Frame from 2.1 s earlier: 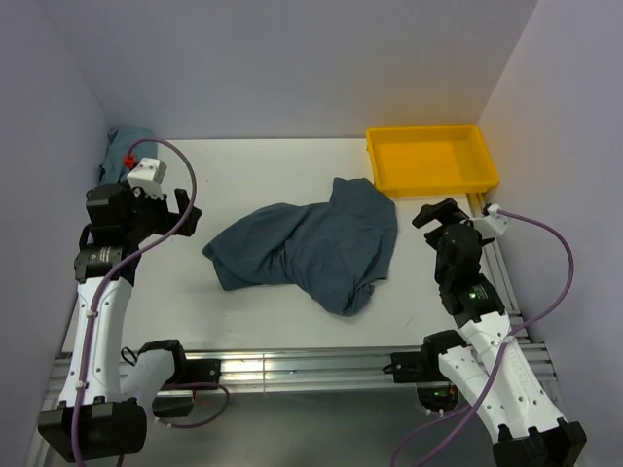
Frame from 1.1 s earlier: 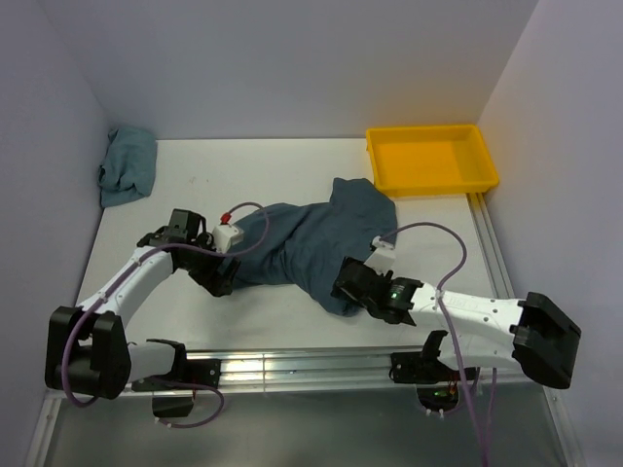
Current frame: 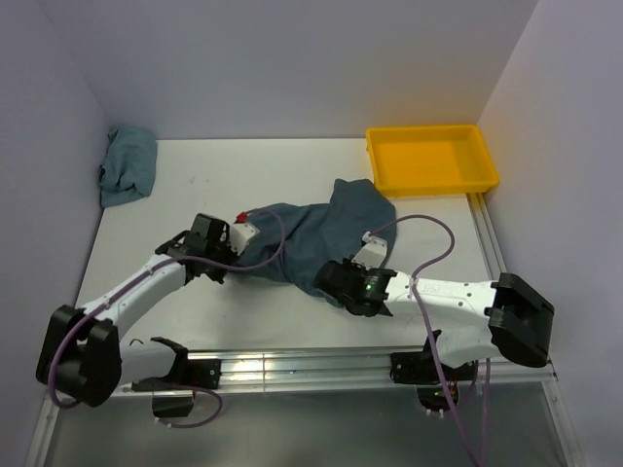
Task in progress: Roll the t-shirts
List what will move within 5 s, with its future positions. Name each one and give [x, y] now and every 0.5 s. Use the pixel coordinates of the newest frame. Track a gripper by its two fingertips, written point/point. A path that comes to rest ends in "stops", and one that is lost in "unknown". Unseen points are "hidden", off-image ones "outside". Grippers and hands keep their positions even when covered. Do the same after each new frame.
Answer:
robot's left gripper: [227, 271]/[227, 271] [189, 224]/[189, 224] [193, 233]/[193, 233] [204, 217]/[204, 217] [192, 213]/[214, 222] [209, 257]/[223, 265] [213, 254]/[229, 260] [210, 258]/[228, 264] [222, 260]/[230, 263] [224, 256]/[224, 256] [221, 249]/[221, 249]
robot's right gripper: [345, 281]/[345, 281] [380, 230]/[380, 230] [374, 230]/[374, 230] [363, 208]/[363, 208] [357, 207]/[370, 214] [363, 194]/[380, 204] [369, 206]/[386, 216] [371, 213]/[388, 223] [373, 214]/[390, 223] [377, 224]/[394, 234] [382, 239]/[402, 250]

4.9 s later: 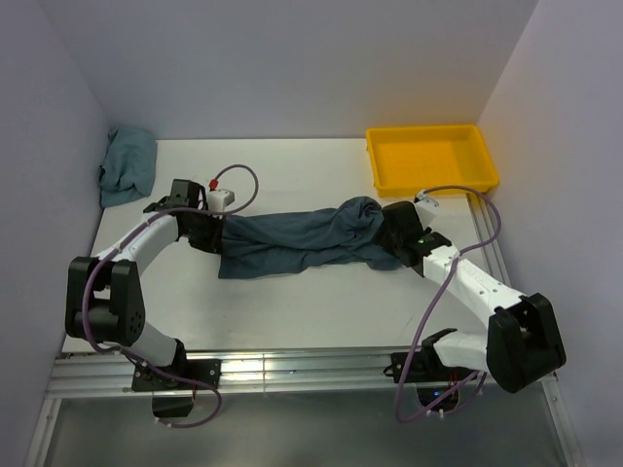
dark teal t-shirt: [309, 240] [309, 240] [309, 240] [306, 238] [309, 215] [299, 191] [267, 117] [265, 123] [273, 197] [273, 224] [271, 225]
robot's left gripper: [222, 251]/[222, 251] [221, 246]/[221, 246] [220, 245]/[220, 245] [216, 233]/[216, 233] [172, 185]/[172, 185] [157, 126]/[157, 126] [135, 56]/[135, 56] [118, 106]/[118, 106] [162, 258]/[162, 258] [162, 284]/[162, 284] [148, 283]/[148, 283]
robot's right gripper: [380, 237]/[399, 248] [387, 253]/[407, 265] [387, 257]/[403, 268] [394, 243]/[394, 243] [428, 150]/[428, 150] [387, 52]/[387, 52] [350, 18]/[350, 18] [377, 57]/[377, 57] [362, 251]/[362, 251] [346, 297]/[346, 297] [362, 298]/[362, 298]

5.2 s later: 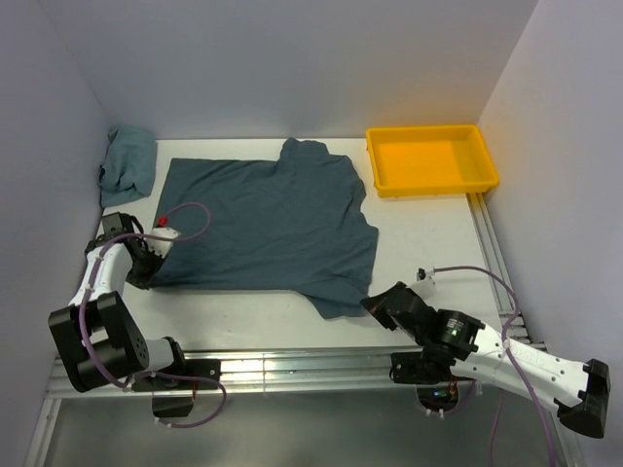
robot's left gripper: [147, 286]/[147, 286] [144, 289]/[152, 294] [133, 260]/[150, 269] [136, 252]/[154, 258] [138, 255]/[155, 261] [139, 269]/[158, 275] [141, 270]/[162, 274] [139, 272]/[161, 276] [144, 270]/[164, 275] stops
robot's right gripper: [363, 303]/[363, 303] [343, 304]/[355, 310] [364, 253]/[383, 266] [375, 240]/[388, 251] [369, 229]/[378, 237] [372, 228]/[382, 237] [368, 237]/[379, 246] [333, 279]/[343, 283] [311, 319]/[324, 320] [317, 317]/[332, 317] [322, 309]/[322, 309]

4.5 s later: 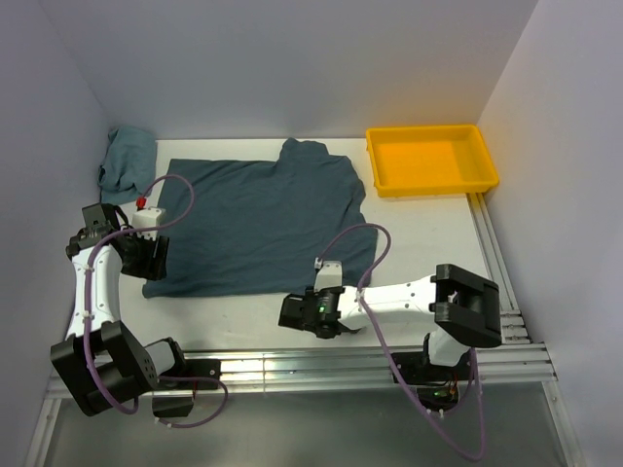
dark teal t-shirt: [269, 230] [266, 224] [264, 218] stops
robot's right gripper: [317, 317]/[332, 317] [322, 309]/[322, 309] [324, 250]/[324, 250] [304, 235]/[312, 234] [285, 245]/[304, 242] [292, 261]/[303, 258] [321, 256]/[321, 256] [354, 236]/[354, 236] [345, 233]/[359, 236] [304, 253]/[320, 254] [308, 245]/[308, 245]

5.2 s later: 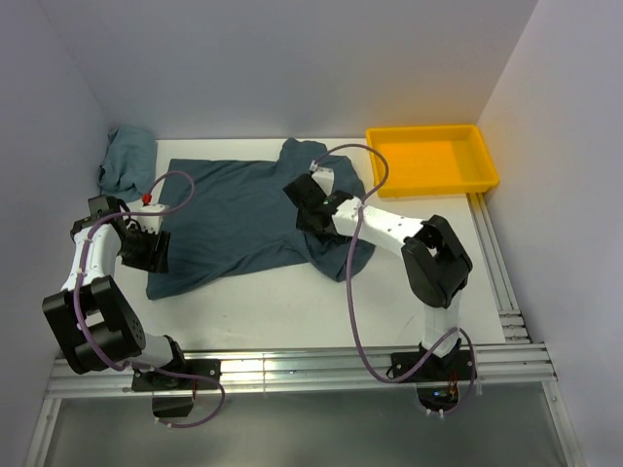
robot's left gripper: [151, 266]/[167, 271] [151, 267]/[167, 271] [151, 266]/[167, 270] [151, 265]/[167, 269] [151, 265]/[167, 268] [149, 259]/[166, 262] [140, 244]/[161, 248] [138, 258]/[159, 261] [149, 270]/[168, 273] [151, 277]/[167, 282] [147, 288]/[163, 292]
robot's right gripper: [307, 224]/[307, 224] [306, 210]/[321, 211] [337, 222]/[351, 224] [349, 228]/[353, 229] [357, 201]/[357, 201] [353, 204]/[369, 209] [359, 232]/[375, 239] [350, 245]/[362, 251] [351, 250]/[354, 251] [349, 246]/[349, 246] [342, 241]/[342, 241]

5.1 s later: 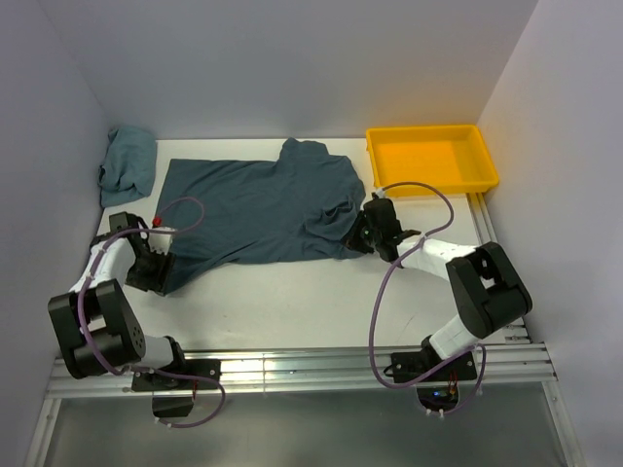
dark teal t-shirt: [266, 211] [266, 211] [266, 209] [266, 201] [263, 177] [267, 175] [262, 173] [261, 158] [272, 96] [274, 184] [274, 228]
robot's left gripper: [149, 289]/[165, 293] [157, 293]/[172, 295] [163, 272]/[163, 272] [151, 241]/[151, 241] [123, 191]/[123, 191] [72, 131]/[72, 131] [67, 85]/[67, 85] [137, 105]/[137, 105] [104, 62]/[104, 62] [156, 241]/[156, 241] [153, 292]/[153, 292]
robot's right gripper: [342, 241]/[342, 241] [341, 239]/[341, 239] [343, 238]/[343, 238] [356, 211]/[356, 211] [375, 157]/[375, 157] [427, 118]/[427, 118] [436, 63]/[436, 63] [355, 43]/[355, 43] [393, 16]/[393, 16] [374, 226]/[374, 226] [366, 286]/[366, 286]

